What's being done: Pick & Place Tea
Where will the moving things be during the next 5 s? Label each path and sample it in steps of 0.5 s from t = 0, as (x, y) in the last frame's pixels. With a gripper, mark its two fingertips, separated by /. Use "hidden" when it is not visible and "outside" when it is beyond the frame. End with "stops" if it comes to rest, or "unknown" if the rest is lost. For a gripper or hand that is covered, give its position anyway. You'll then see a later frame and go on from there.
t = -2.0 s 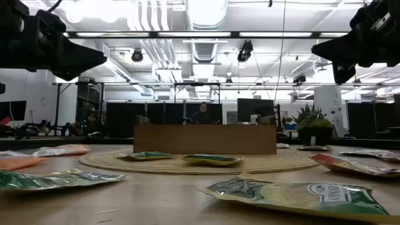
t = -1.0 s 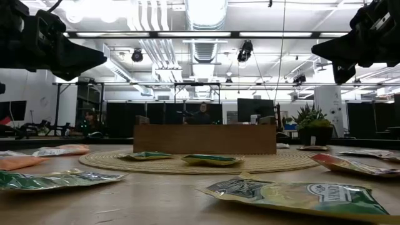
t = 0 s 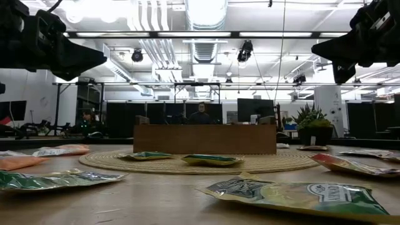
robot's right gripper: (312, 49)/(312, 49) (315, 23)/(315, 23) outside outside outside outside outside outside outside (277, 13)/(277, 13) (290, 34)/(290, 34)

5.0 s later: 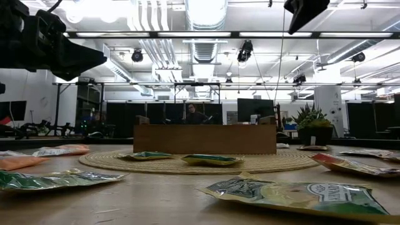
orange and gold tea packet: (314, 148) (314, 148) (314, 148) (314, 148) (314, 148) (314, 148) (314, 148) (314, 148) (314, 148) (313, 148) (305, 142)
robot's right gripper: (290, 34)/(290, 34) (297, 46)/(297, 46) (300, 56)/(300, 56) (303, 90)/(303, 90) (306, 102)/(306, 102) (317, 114)/(299, 114) (328, 135)/(304, 134) (322, 143)/(297, 142) (328, 152)/(304, 150) (321, 152)/(307, 151) (307, 145)/(305, 144)

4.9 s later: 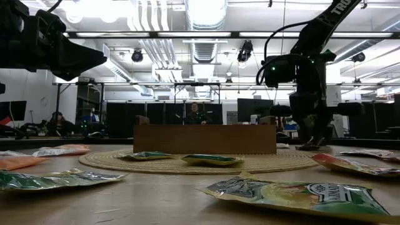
orange and gold tea packet: (311, 148) (283, 121) (253, 87) (237, 77) (237, 91) (240, 103) (247, 113) (252, 119) (251, 120) (248, 122) (246, 124)
robot's right gripper: (312, 149)/(309, 149) (279, 119)/(278, 118) (247, 81)/(247, 82) (233, 76)/(234, 77) (234, 95)/(236, 96) (235, 103)/(238, 104) (242, 118)/(244, 118) (250, 119)/(252, 120) (247, 118)/(249, 119) (244, 124)/(253, 126) (234, 117)/(252, 122)

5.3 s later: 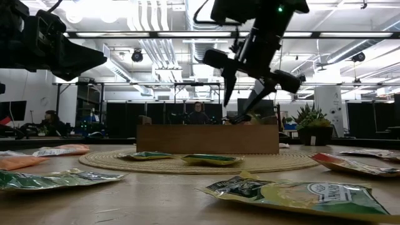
orange and gold tea packet: (245, 125) (247, 126) (248, 127) (248, 127) (248, 127) (248, 128) (247, 127) (243, 119) (240, 109) (243, 111) (244, 118)
robot's right gripper: (224, 106)/(241, 111) (226, 101)/(233, 101) (238, 102)/(240, 107) (246, 106)/(244, 113) (251, 108)/(248, 116) (251, 110)/(248, 118) (247, 112)/(247, 113) (243, 103)/(243, 103) (242, 96)/(242, 96) (247, 98)/(247, 98) (248, 110)/(248, 110)

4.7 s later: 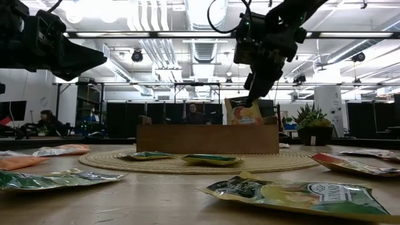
orange and gold tea packet: (244, 114) (244, 120) (244, 125) (244, 131) stops
robot's right gripper: (248, 101)/(248, 101) (247, 111)/(247, 111) (248, 115)/(248, 115) (247, 109)/(246, 111) (257, 99)/(257, 102) (275, 112)/(276, 113) (265, 109)/(276, 112) (269, 128)/(282, 128) (271, 131)/(282, 131) (284, 127)/(272, 127) (281, 136)/(267, 135)

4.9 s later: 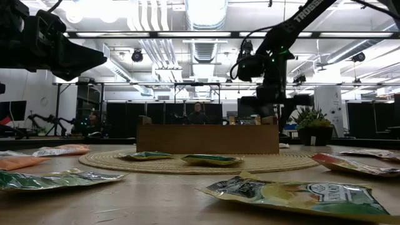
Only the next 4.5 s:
pale pink tea packet: (277, 146) (277, 146) (277, 146) (278, 145) (283, 145) (288, 146) stops
robot's right gripper: (279, 134)/(266, 132) (283, 140)/(269, 139) (283, 149)/(268, 147) (279, 149)/(275, 148) (273, 141)/(273, 141) (272, 130)/(272, 130) (283, 129)/(284, 129) (279, 129)/(289, 130) (287, 139)/(297, 137) (271, 132)/(279, 131)

